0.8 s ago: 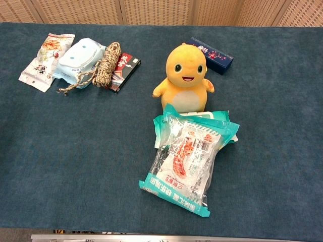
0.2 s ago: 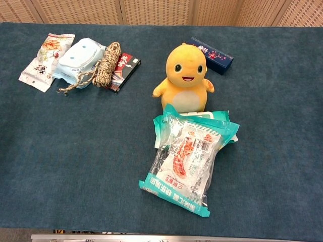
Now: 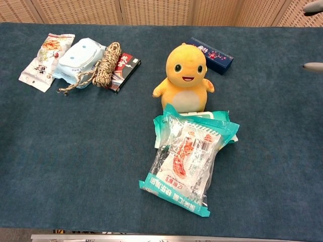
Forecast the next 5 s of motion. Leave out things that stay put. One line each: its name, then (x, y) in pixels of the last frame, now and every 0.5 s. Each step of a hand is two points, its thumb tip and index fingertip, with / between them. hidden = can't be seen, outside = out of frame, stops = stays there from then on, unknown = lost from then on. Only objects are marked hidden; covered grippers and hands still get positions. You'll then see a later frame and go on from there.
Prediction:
five-fingered robot hand: (304, 67)/(304, 9) (238, 47)/(223, 20) (187, 58)/(173, 29) (155, 68)/(145, 41) (158, 71)/(152, 47) (160, 56)/(154, 32) (151, 74)/(143, 48) (160, 67)/(156, 44) (174, 50)/(170, 27) (227, 49)/(226, 9) outside

